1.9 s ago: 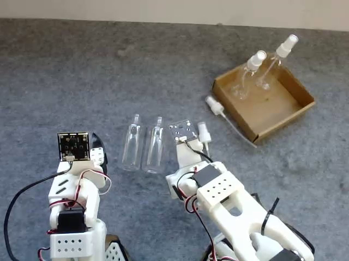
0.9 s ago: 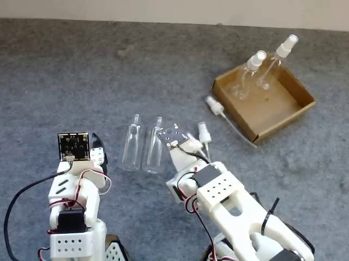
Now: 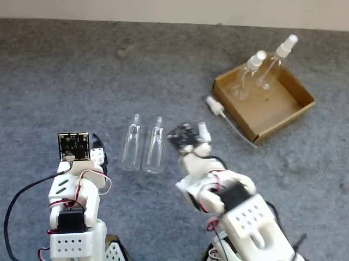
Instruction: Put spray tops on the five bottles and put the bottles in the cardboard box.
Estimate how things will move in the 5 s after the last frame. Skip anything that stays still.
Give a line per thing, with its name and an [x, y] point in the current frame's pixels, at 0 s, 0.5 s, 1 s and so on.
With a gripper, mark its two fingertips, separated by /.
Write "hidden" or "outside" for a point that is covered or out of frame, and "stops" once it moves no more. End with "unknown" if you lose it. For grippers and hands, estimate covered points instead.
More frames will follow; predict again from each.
clear plastic bottle: hidden [223, 150] [231, 149] [236, 147] stops
white spray top with tube: hidden [198, 149] [198, 149] [198, 149] [198, 149] [198, 149] [198, 149] [198, 149] [198, 150] [194, 156] [188, 163]
left gripper: [89, 135]/[94, 134] [100, 143]/[104, 142] [113, 156]/[118, 157] [124, 152]/[130, 155] [159, 140]/[166, 144] [176, 136]/[189, 141] [178, 136]/[194, 139] [178, 134]/[196, 133] [179, 137]/[201, 134] [178, 140]/[196, 140] [178, 140]/[194, 140]
right gripper: [184, 166]/[207, 154] [207, 158]/[234, 151] [215, 153]/[242, 150] [222, 151]/[249, 150] stops

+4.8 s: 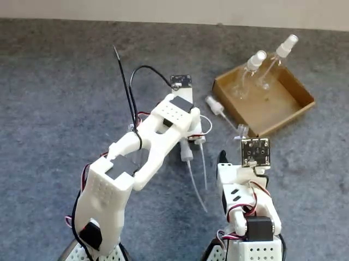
clear plastic bottle: [237, 150] [237, 150] [237, 150] [237, 150] [237, 150] [232, 147] [221, 142] [210, 136] [204, 132] [198, 128] [197, 131]
white spray top with tube: [189, 163] [187, 164] [185, 164] [184, 164] [182, 164] [174, 157] [164, 138] [154, 119] [151, 101] [149, 85] [149, 82]
white spray top with tube: [201, 144] [204, 143] [207, 142] [213, 142] stops
left gripper: [179, 140]/[193, 140] [176, 140]/[196, 140] [173, 141]/[200, 140] [171, 142]/[199, 144] [170, 145]/[186, 148] [167, 136]/[179, 140] [160, 115]/[173, 117] [152, 93]/[167, 94] [145, 78]/[164, 78] [139, 64]/[161, 64] [127, 66]/[154, 65]
right gripper: [223, 151]/[250, 151] [223, 151]/[250, 151] [223, 151]/[250, 151] [223, 151]/[250, 151] [223, 151]/[250, 151] [218, 149]/[246, 147] [207, 144]/[234, 138] [195, 139]/[222, 130] [188, 133]/[216, 123] [182, 127]/[211, 117] [182, 131]/[210, 116]

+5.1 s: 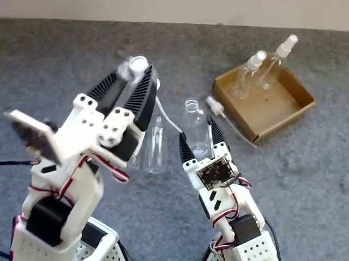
clear plastic bottle: [196, 131] [185, 139] [184, 140] stops
white spray top with tube: [148, 81] [133, 61] [134, 64] [136, 66] [138, 69] [138, 67] [139, 66] [138, 70] [138, 73] [139, 74] [144, 78]
left gripper: [124, 67]/[152, 65] [106, 54]/[134, 47] [109, 55]/[135, 48] [111, 56]/[137, 50] [113, 57]/[139, 52] [114, 56]/[140, 51] [115, 55]/[140, 49] [116, 58]/[141, 52] [116, 60]/[142, 54] [118, 62]/[144, 57] [123, 65]/[149, 62]
right gripper: [182, 132]/[209, 116] [170, 139]/[195, 121] [169, 140]/[194, 121] [168, 140]/[192, 121] stops

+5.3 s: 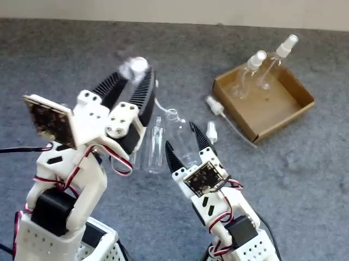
clear plastic bottle: [182, 140] [182, 140] [182, 140] [183, 140] [184, 139] [184, 138] [184, 139] [184, 140] [184, 141] [205, 135] [239, 123]
white spray top with tube: [148, 81] [158, 90] [168, 99] [172, 105] [176, 110] [179, 115] [180, 117] [180, 118] [180, 120] [206, 112] [249, 100]
left gripper: [125, 70]/[152, 66] [139, 76]/[162, 74] [152, 83]/[172, 82] [158, 89]/[177, 89] [163, 95]/[181, 96] [167, 101]/[185, 103] [163, 103]/[184, 107] [159, 106]/[184, 112] [154, 109]/[183, 116] [126, 133]/[148, 133] [118, 140]/[143, 139]
right gripper: [167, 141]/[191, 122] [167, 141]/[191, 122] [167, 141]/[191, 122] [168, 141]/[192, 122] [169, 140]/[193, 121] [170, 140]/[194, 121] [170, 142]/[194, 123] [170, 143]/[193, 124] [170, 144]/[193, 126] [190, 134]/[217, 124] [225, 118]/[256, 113]

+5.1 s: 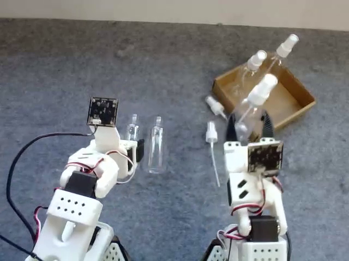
clear plastic bottle: [247, 120] [280, 90] [294, 85] [307, 81] [304, 80] [300, 83] [299, 85] [298, 88] [297, 90] stops
white spray top with tube: [258, 97] [293, 66] [308, 64] [323, 61] [320, 61] [314, 64] [313, 67] [312, 70] [306, 70] [312, 74] hidden
left gripper: [118, 141]/[143, 140] [111, 139]/[135, 135] [111, 134]/[130, 131] [111, 129]/[124, 127] stops
right gripper: [232, 114]/[265, 111] [265, 86]/[296, 90] [280, 80]/[307, 87] [294, 74]/[318, 84] [293, 72]/[315, 83] [290, 76]/[312, 86] [287, 78]/[313, 87] [284, 80]/[313, 88] [279, 88]/[311, 94] [282, 91]/[311, 98] [284, 91]/[309, 98]

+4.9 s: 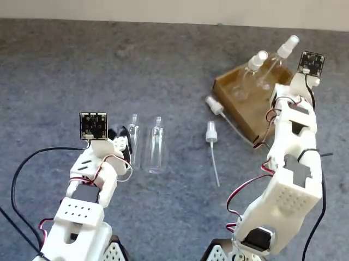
clear plastic bottle: [298, 92] [301, 87] [312, 63] [312, 56] [262, 87] [218, 132] [199, 150] [183, 146] [164, 156] [166, 158] [171, 161]
white spray top with tube: hidden hidden [329, 38] [330, 28] [268, 52] [205, 103] [187, 127] [169, 120] [149, 131] [152, 134] [157, 138]
left gripper: [111, 129]/[124, 127] [111, 129]/[124, 127] [111, 129]/[124, 127] [111, 129]/[124, 127] [111, 129]/[124, 127] [111, 130]/[124, 127] [113, 131]/[126, 129] [123, 132]/[137, 130] [125, 127]/[139, 128] [130, 128]/[143, 131] [135, 130]/[148, 133]
right gripper: [284, 91]/[309, 98] [286, 86]/[311, 93] [298, 62]/[325, 69] [297, 53]/[327, 61] [242, 92]/[279, 93] [200, 142]/[231, 129] [186, 160]/[211, 142] [173, 157]/[194, 136] [156, 167]/[175, 144] [158, 169]/[175, 146] [160, 170]/[179, 147]

